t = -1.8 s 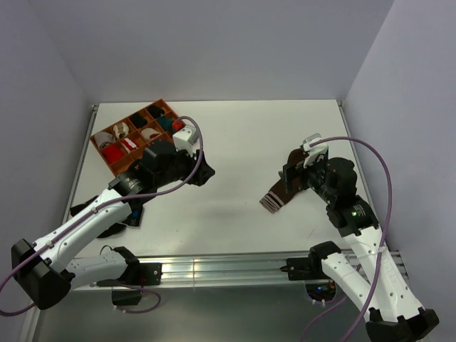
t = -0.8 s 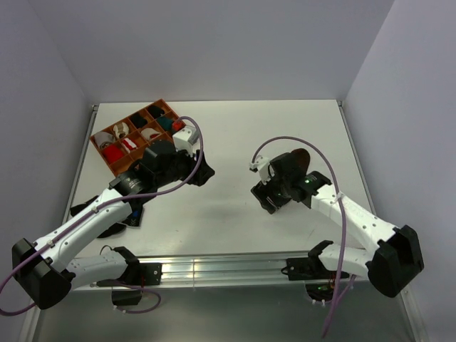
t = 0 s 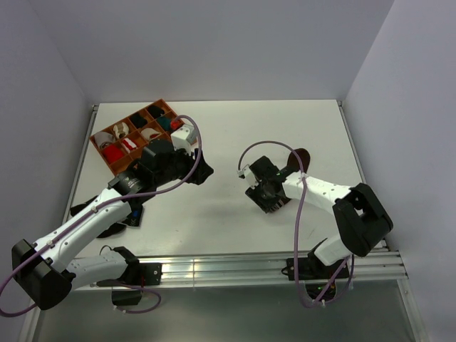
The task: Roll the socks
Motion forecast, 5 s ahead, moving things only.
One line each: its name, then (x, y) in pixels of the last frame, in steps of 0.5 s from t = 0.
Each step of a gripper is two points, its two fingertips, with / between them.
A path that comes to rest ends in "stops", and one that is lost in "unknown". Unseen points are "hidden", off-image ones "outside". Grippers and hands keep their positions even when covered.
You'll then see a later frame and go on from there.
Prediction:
brown sock with striped cuff: (290, 181) (290, 181) (266, 180) (237, 188) (232, 190) stops
robot's left gripper: (201, 165)/(212, 170) (201, 166)/(213, 170) (180, 163)/(190, 160) (170, 166)/(178, 162) (188, 190)/(192, 189) (208, 205)/(213, 207) (217, 212)/(222, 215) (219, 218)/(223, 221) (219, 220)/(225, 222) (220, 220)/(225, 222) (225, 214)/(228, 216)
robot's right gripper: (263, 209)/(270, 201) (265, 206)/(267, 204) (244, 197)/(244, 197) (217, 224)/(217, 223) (224, 222)/(224, 222) (225, 223)/(225, 223) stops

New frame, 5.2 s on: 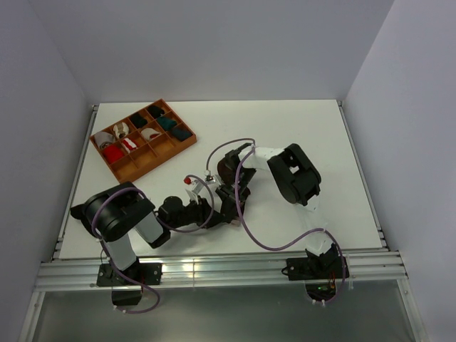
robot's left gripper: (223, 216)/(226, 217) (220, 217)/(223, 219) (223, 214)/(226, 215) (223, 217)/(224, 217) (224, 213)/(224, 213) (222, 211)/(222, 211) (227, 209)/(227, 209) stops
robot's right gripper: (228, 222)/(228, 222) (228, 221)/(228, 221) (229, 221)/(229, 221) (229, 221)/(229, 221) (229, 218)/(231, 216) (228, 201)/(231, 196) (249, 204)/(250, 197) (248, 222)/(247, 214) (240, 225)/(238, 214) (240, 223)/(238, 213) (238, 219)/(236, 209)

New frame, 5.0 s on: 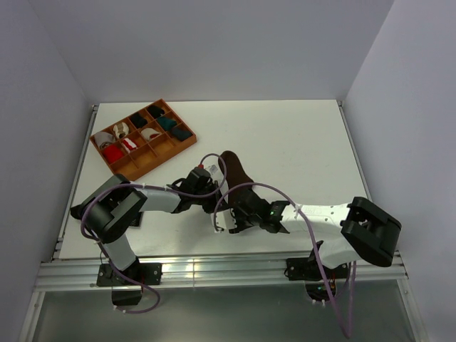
brown sock with striped cuff: (237, 182) (237, 182) (237, 182) (234, 181) (234, 182) (236, 182) (237, 183) (238, 183) (240, 185) (242, 189) (243, 190)
robot's left gripper: (230, 210)/(230, 210) (230, 210)/(230, 210) (230, 211)/(230, 211) (229, 208)/(229, 208) (222, 202)/(225, 201) (228, 205)/(236, 206) (234, 202)/(238, 203) (240, 204)/(240, 204) (241, 204)/(241, 204) (244, 208)/(244, 208) (244, 210)/(244, 210)
robot's right gripper: (238, 219)/(236, 209) (238, 218)/(236, 208) (239, 211)/(238, 205) (242, 206)/(242, 205) (242, 207)/(242, 206) (244, 209)/(244, 208) (244, 209)/(244, 208) (246, 208)/(250, 203) (256, 195)/(260, 189) (265, 201)/(268, 191) (261, 216)/(261, 204)

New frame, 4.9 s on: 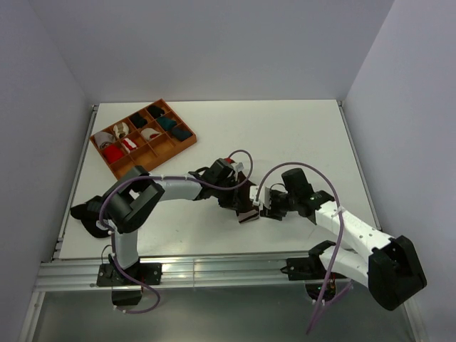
robot's left gripper: (244, 210)/(244, 210) (244, 211)/(244, 211) (244, 211)/(244, 211) (245, 211)/(245, 211) (243, 211)/(243, 211) (232, 206)/(232, 206) (223, 207)/(229, 207) (228, 209)/(234, 211) (236, 206)/(242, 209) (237, 210)/(242, 214) (243, 212)/(243, 212)
robot's right gripper: (262, 214)/(262, 202) (258, 227)/(256, 215) (254, 222)/(251, 212) (252, 217)/(250, 208) (252, 211)/(252, 208) (251, 216)/(251, 214) (249, 218)/(248, 217) stops

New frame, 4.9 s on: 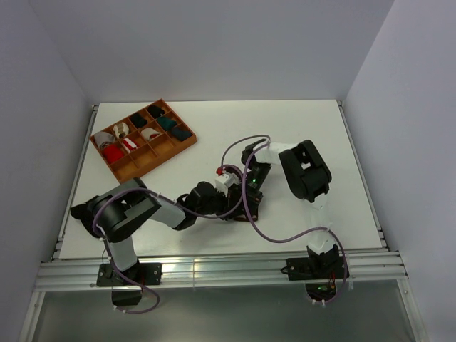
robot's left gripper: (242, 212)/(242, 212) (239, 210)/(239, 210) (237, 210)/(237, 210) (243, 211)/(243, 211) (241, 214)/(241, 214) (241, 215)/(241, 215) (241, 215)/(241, 215) (237, 214)/(240, 213) (223, 201)/(228, 200) (231, 198)/(236, 199) (232, 198)/(240, 202)
robot's right gripper: (248, 220)/(249, 218) (248, 208)/(252, 201) (261, 186)/(266, 180) (266, 195)/(270, 185) (260, 224)/(259, 210) (251, 224)/(250, 209) (252, 223)/(251, 215) (249, 222)/(249, 220) (249, 221)/(249, 219) (250, 215)/(251, 214) (251, 214)/(251, 214)

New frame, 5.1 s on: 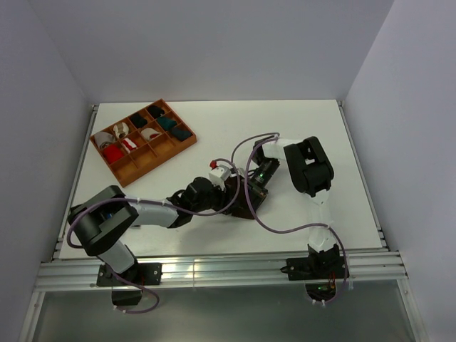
robot's left gripper: (233, 199)/(240, 203) (235, 205)/(242, 210) (243, 207)/(243, 207) (245, 208)/(245, 208) (240, 218)/(240, 218) (240, 219)/(240, 219) (240, 219)/(240, 219) (233, 216)/(237, 215) (216, 207)/(219, 207) (227, 202)/(230, 203) (235, 207)/(239, 209)
robot's right gripper: (251, 214)/(251, 214) (250, 214)/(251, 214) (252, 213)/(255, 211) (261, 198)/(265, 191) (263, 213)/(265, 200) (253, 234)/(251, 219) (250, 232)/(248, 221) (246, 228)/(245, 225) (246, 228)/(245, 226) (245, 218)/(245, 218) (246, 216)/(247, 215)

